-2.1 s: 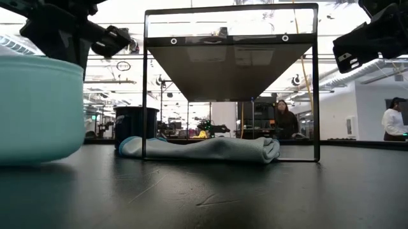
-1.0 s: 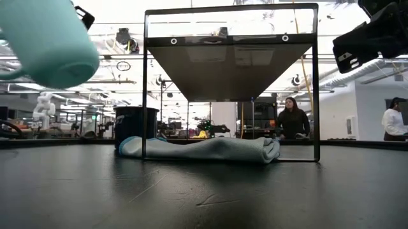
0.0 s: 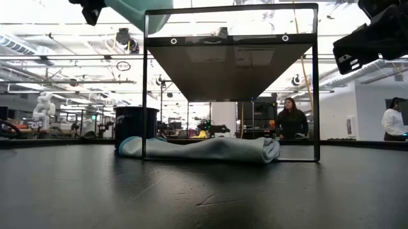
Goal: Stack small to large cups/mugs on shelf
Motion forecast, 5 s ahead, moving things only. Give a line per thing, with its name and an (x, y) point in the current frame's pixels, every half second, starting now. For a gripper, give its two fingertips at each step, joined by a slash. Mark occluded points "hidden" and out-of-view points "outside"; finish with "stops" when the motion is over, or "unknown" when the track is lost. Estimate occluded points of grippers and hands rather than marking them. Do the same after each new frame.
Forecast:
teal mug: (142, 2) (164, 2) (183, 7) (193, 21) (194, 34) (192, 38) (189, 43) stops
left gripper: (139, 1)/(144, 3) (160, 0)/(164, 1) (177, 5)/(181, 5) (187, 17)/(191, 19) (187, 32)/(190, 33) (186, 36)/(189, 38) (185, 41)/(188, 43) (185, 41)/(188, 43) (181, 37)/(187, 43) (181, 36)/(187, 43) (185, 27)/(191, 34)

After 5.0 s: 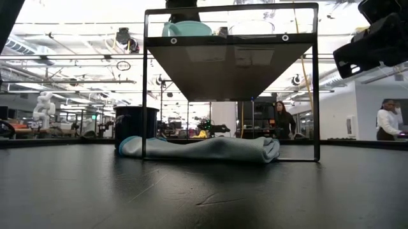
left gripper: (185, 27)/(191, 34) outside outside (153, 22)/(155, 25) (152, 52)/(155, 54) (151, 56)/(153, 58) (131, 51)/(132, 53) (123, 57)/(125, 59) (123, 50)/(124, 52) (104, 18)/(105, 21) (105, 35)/(107, 38)

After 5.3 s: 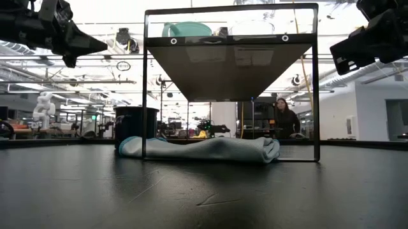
left gripper: (106, 46)/(108, 48) (117, 57)/(119, 58) (128, 68)/(130, 68) (136, 83)/(138, 82) (134, 98)/(136, 97) (130, 100)/(133, 99) (134, 100)/(136, 99) (135, 100)/(138, 99) (137, 111)/(140, 110) (135, 118)/(139, 117) (135, 120)/(139, 119)

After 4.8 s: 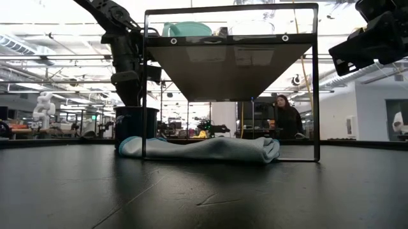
dark navy mug: (136, 129) (136, 129) (138, 121) (143, 90) (138, 80) (153, 54) (174, 41) (199, 35) (209, 37) (208, 41) hidden
left gripper: (135, 120)/(138, 119) (137, 118)/(139, 118) (139, 110)/(141, 110) (139, 79)/(141, 78) (133, 69)/(134, 69) (145, 48)/(147, 48) (165, 36)/(167, 36) (190, 29)/(192, 30) (200, 32)/(201, 33) (198, 38)/(200, 40) (194, 48)/(196, 49)

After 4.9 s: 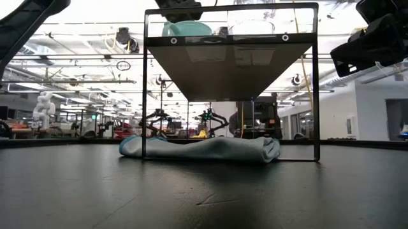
left gripper: (194, 47)/(196, 48) (193, 50)/(195, 52) (193, 53)/(194, 55) (193, 55)/(194, 57) (191, 57)/(193, 59) (190, 59)/(192, 60) (190, 58)/(193, 60) (191, 57)/(194, 60) (191, 54)/(195, 58) (191, 51)/(196, 56) (192, 49)/(197, 54)

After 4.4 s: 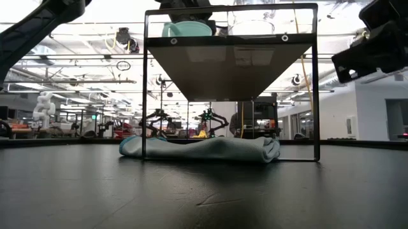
left gripper: (191, 51)/(196, 56) (191, 49)/(197, 54) (192, 47)/(197, 52) (190, 42)/(195, 47) (178, 25)/(182, 28) (152, 14)/(155, 16) (131, 26)/(132, 28) (118, 39)/(119, 41) (111, 49)/(112, 51) (107, 52)/(108, 54) (104, 54)/(105, 57)
right gripper: (331, 57)/(333, 62) (332, 56)/(334, 62) (332, 56)/(334, 62) (333, 55)/(335, 62) (333, 55)/(335, 62) (333, 56)/(335, 63) (335, 56)/(336, 63) (335, 50)/(335, 59) (323, 52)/(324, 59) (316, 37)/(317, 40) (316, 30)/(316, 33)

